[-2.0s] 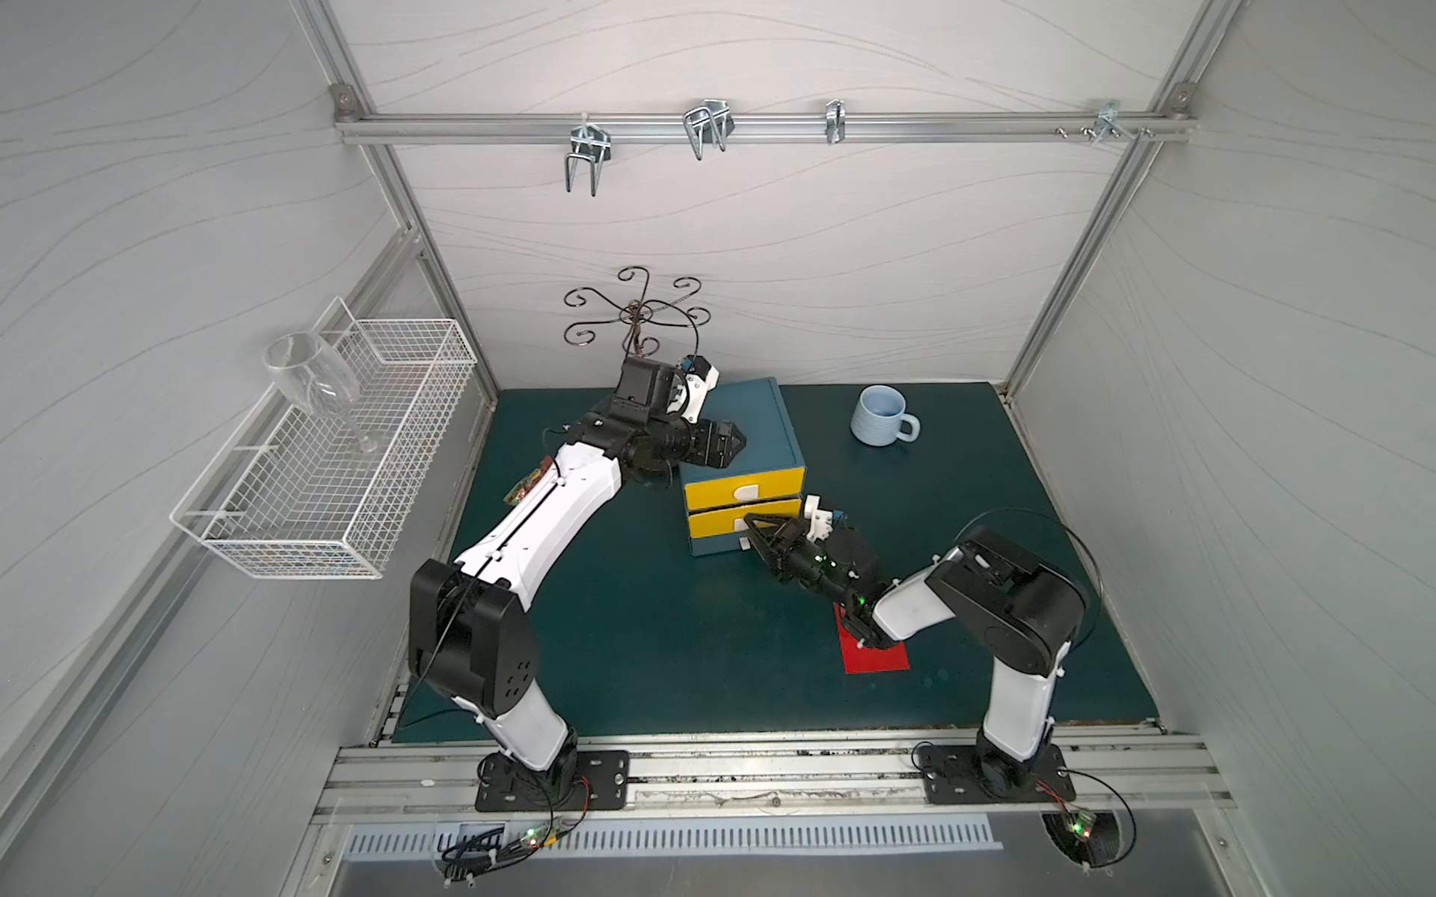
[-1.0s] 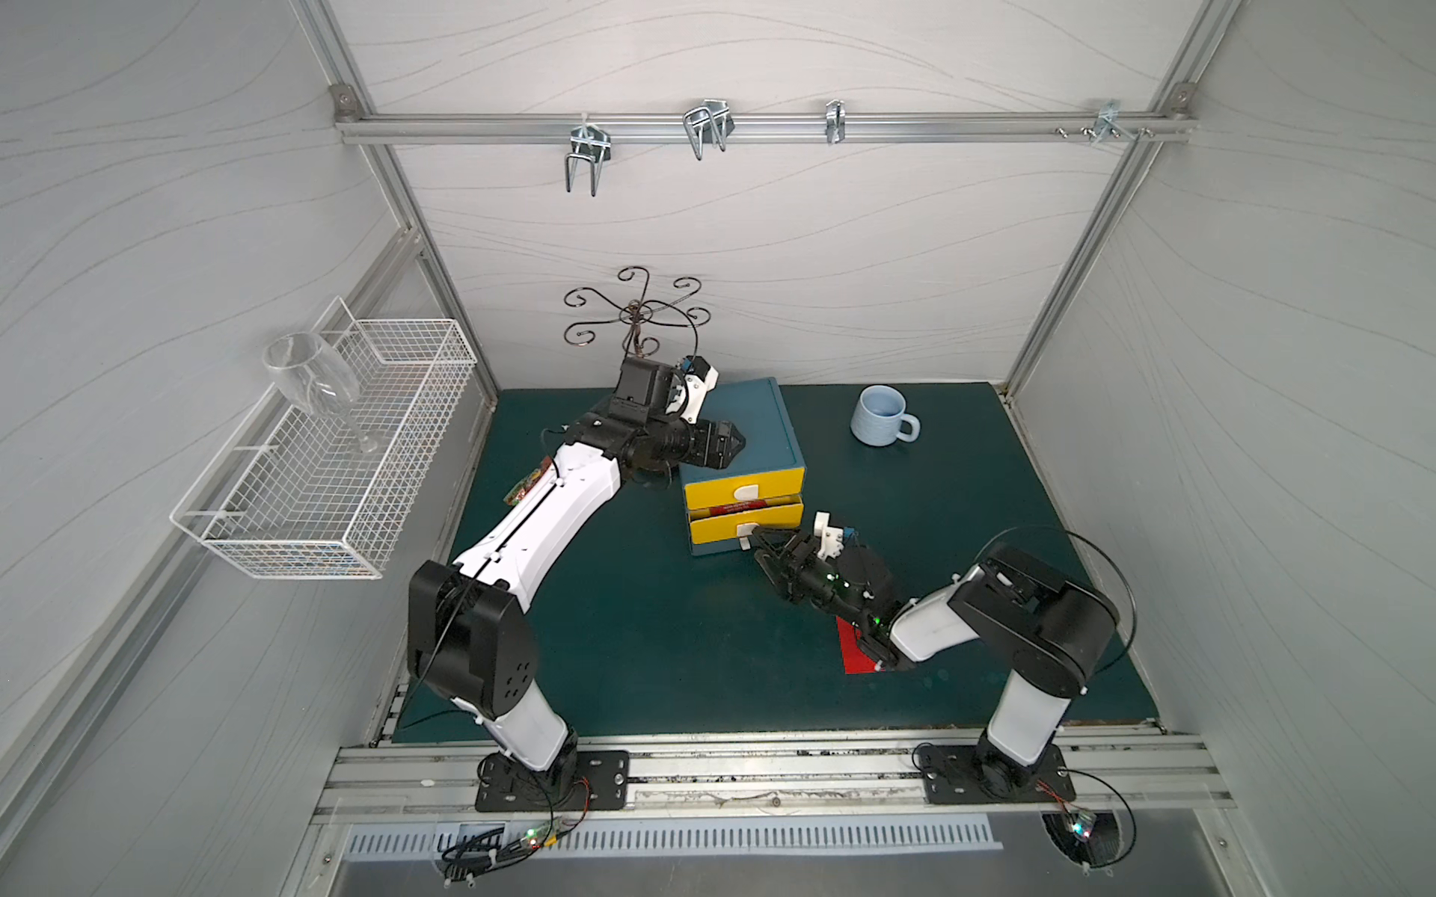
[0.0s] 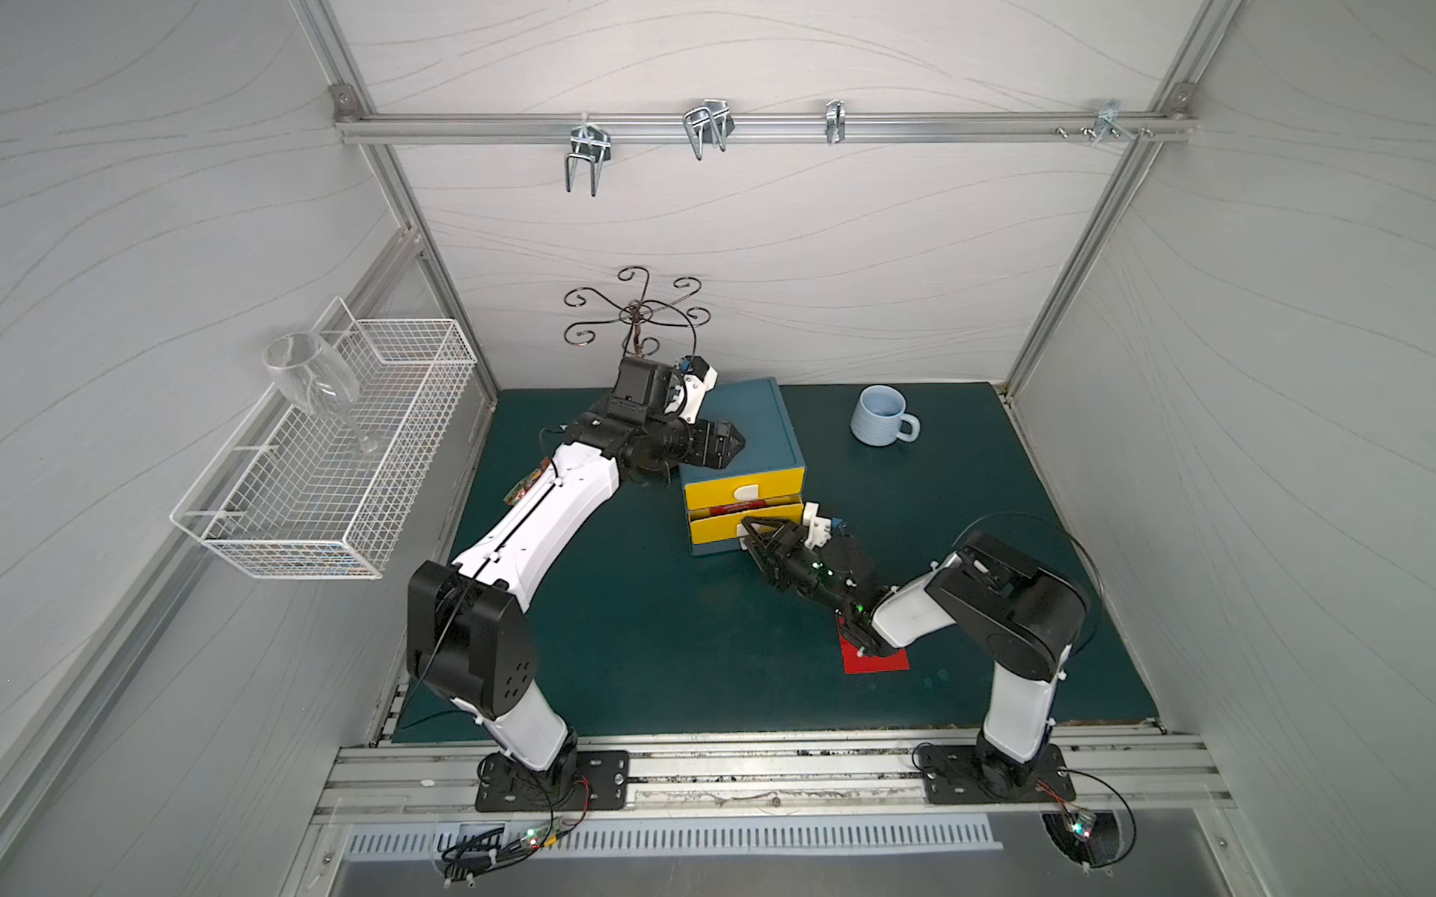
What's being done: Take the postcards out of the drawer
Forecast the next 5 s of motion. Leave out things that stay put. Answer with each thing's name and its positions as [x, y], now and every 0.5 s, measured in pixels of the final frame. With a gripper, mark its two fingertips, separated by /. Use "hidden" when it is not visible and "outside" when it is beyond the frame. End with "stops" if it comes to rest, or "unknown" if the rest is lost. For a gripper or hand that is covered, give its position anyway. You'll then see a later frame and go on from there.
right gripper: [743, 518]/[743, 534] [743, 520]/[743, 536] [747, 529]/[747, 540] [752, 540]/[756, 556] [743, 528]/[745, 544] [743, 527]/[744, 541] [747, 538]/[749, 553] stops

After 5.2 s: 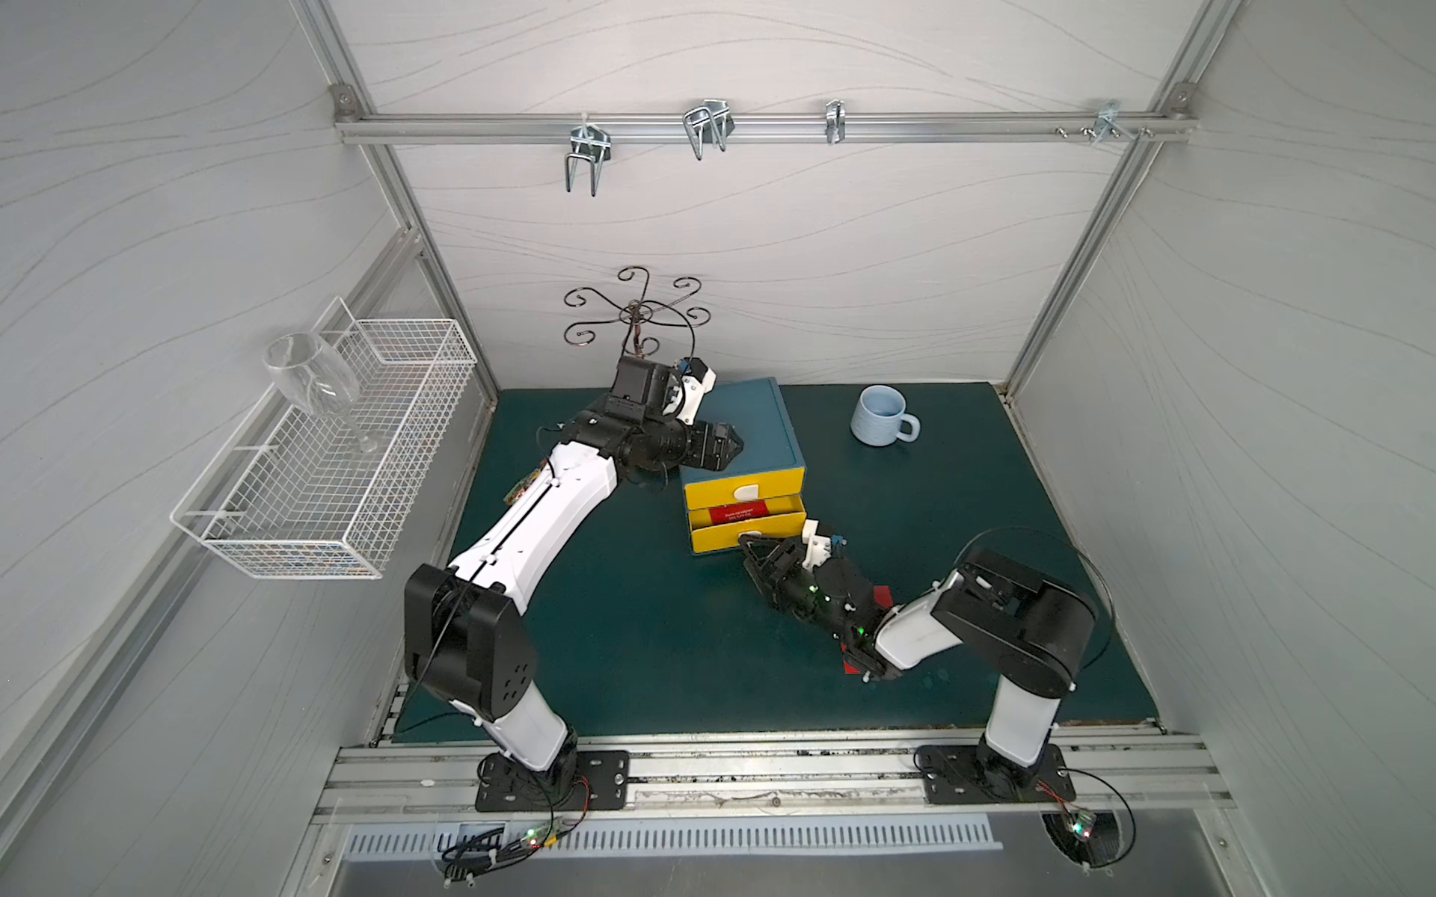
yellow middle drawer: [745, 505] [745, 505] [745, 505] [745, 511] [749, 529] [754, 547] stops
red postcard with large white characters: [734, 489] [734, 489] [734, 489] [736, 498] [740, 520] [745, 540] stops
left gripper: [743, 440]/[736, 451] [745, 440]/[738, 451] [745, 440]/[738, 451] [745, 440]/[738, 451] [745, 440]/[738, 451] [745, 440]/[738, 451] [745, 440]/[738, 451] [740, 431]/[734, 442] [729, 435]/[723, 446] [705, 502]/[700, 513] [718, 563]/[711, 574]
right gripper: [740, 536]/[745, 554] [740, 527]/[743, 538] [743, 529]/[745, 538] [745, 536]/[747, 545] [749, 563]/[752, 572] [754, 590]/[756, 599] [760, 595]/[762, 604] [774, 590]/[779, 604] [788, 570]/[796, 591] [782, 520]/[793, 545] [750, 538]/[748, 557]

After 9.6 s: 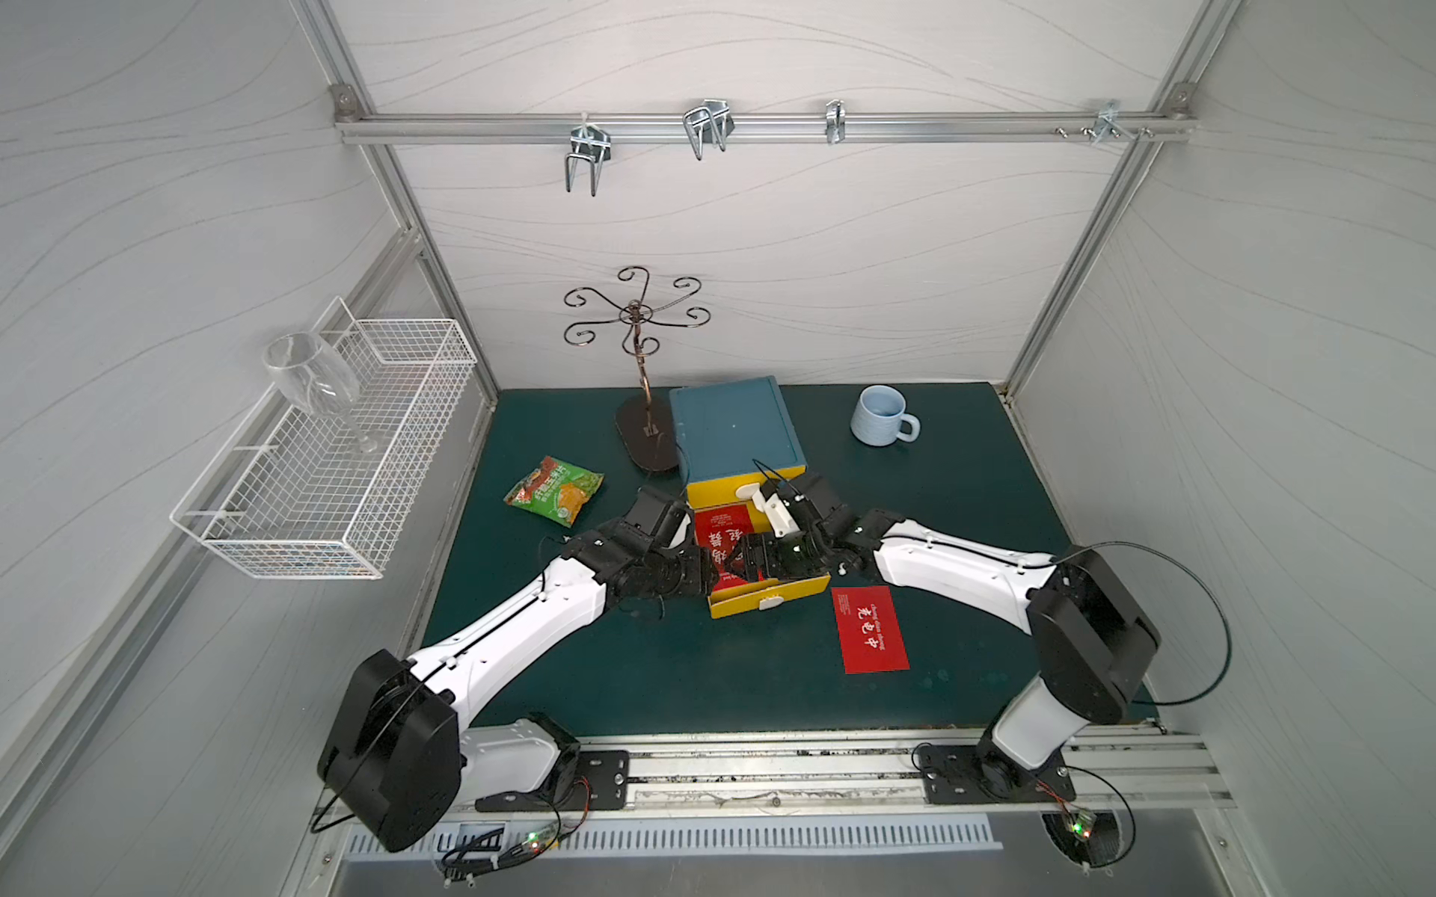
red postcard with large white characters: [727, 547] [726, 545] [725, 543] [727, 539] [733, 537] [732, 538] [731, 538] [758, 526] [793, 501] [797, 488] [788, 481]
left gripper: [718, 570]/[714, 581] [719, 570]/[715, 581] [720, 570]/[716, 581] [722, 570]/[716, 581] [722, 570]/[716, 581] [722, 570]/[716, 581] [722, 570]/[716, 581] [722, 553]/[716, 566] [739, 536]/[729, 551] [777, 528]/[764, 542] [784, 518]/[770, 531]
right gripper: [729, 549]/[725, 567] [729, 547]/[725, 564] [729, 545]/[725, 561] [732, 538]/[729, 550] [734, 531]/[734, 539] [736, 532]/[739, 539] [745, 536]/[747, 543] [775, 521]/[777, 526] [824, 506]/[826, 512] [833, 497]/[835, 504] [823, 494]/[826, 501]

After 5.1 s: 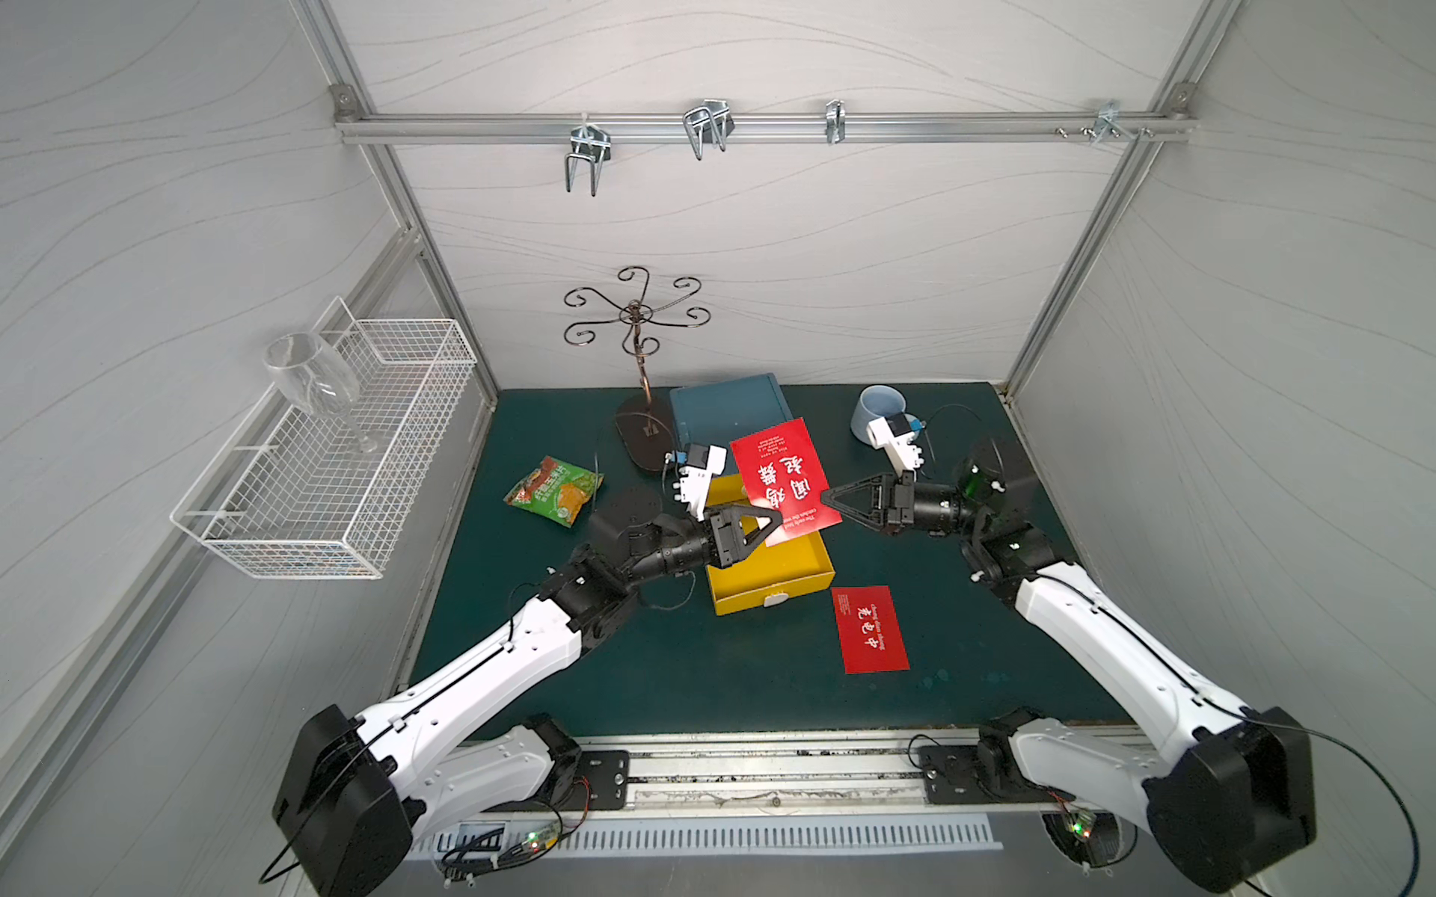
red postcard with large white characters: [785, 480] [775, 495] [778, 521] [829, 581] [852, 640] [841, 654] [828, 642] [813, 643] [808, 641] stops
left gripper: [783, 516]/[770, 529] [772, 526]/[761, 536] [762, 528]/[753, 538] [748, 522]/[739, 536] [740, 520]/[731, 536] [733, 520]/[724, 536] [728, 524]/[719, 538] [722, 523]/[714, 536] stops
right gripper: [821, 493]/[823, 500] [807, 509]/[809, 515] [810, 534]/[813, 541] [857, 593]/[859, 599] [877, 644]/[880, 650] [862, 654]/[865, 661] [848, 645]/[850, 652] [837, 647]/[839, 654] [832, 648]/[835, 655] stops

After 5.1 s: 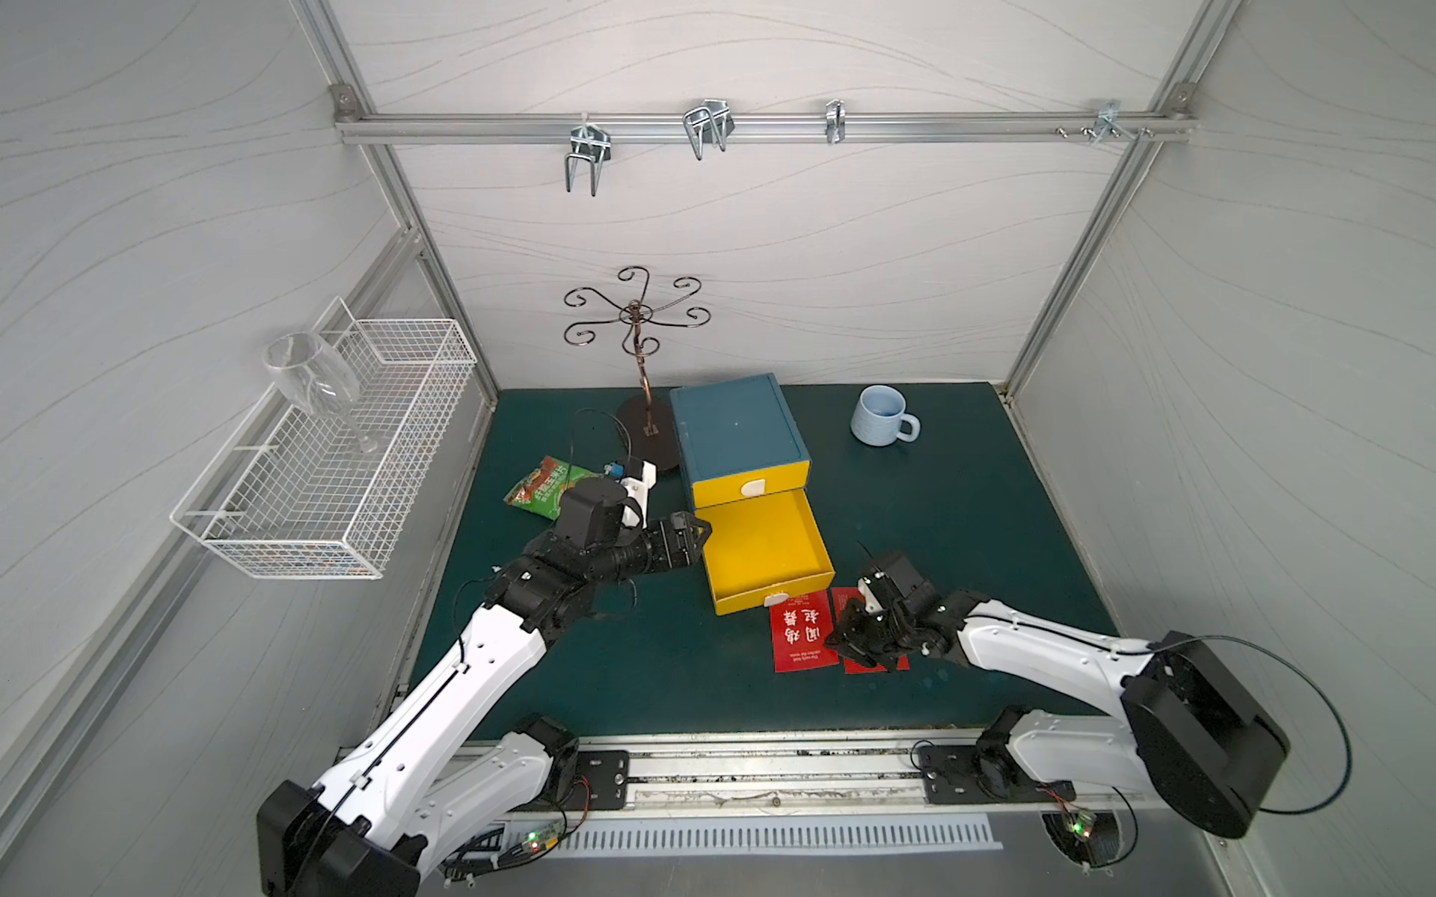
yellow middle drawer: [763, 549] [763, 549] [763, 549] [763, 549] [763, 548] [761, 534] [751, 503] [748, 487] stops
left gripper: [711, 525]/[705, 538] [714, 525]/[707, 538] [736, 471]/[729, 485] [757, 427]/[750, 440] [772, 419]/[763, 433] stops
right gripper: [830, 635]/[828, 648] [830, 630]/[828, 646] [825, 608]/[825, 621] [819, 588]/[821, 599] [808, 580]/[810, 589] [797, 562]/[800, 571] [778, 529]/[783, 538] [766, 518]/[772, 529] [769, 519]/[775, 531] [759, 528]/[766, 541] [752, 531]/[761, 545]

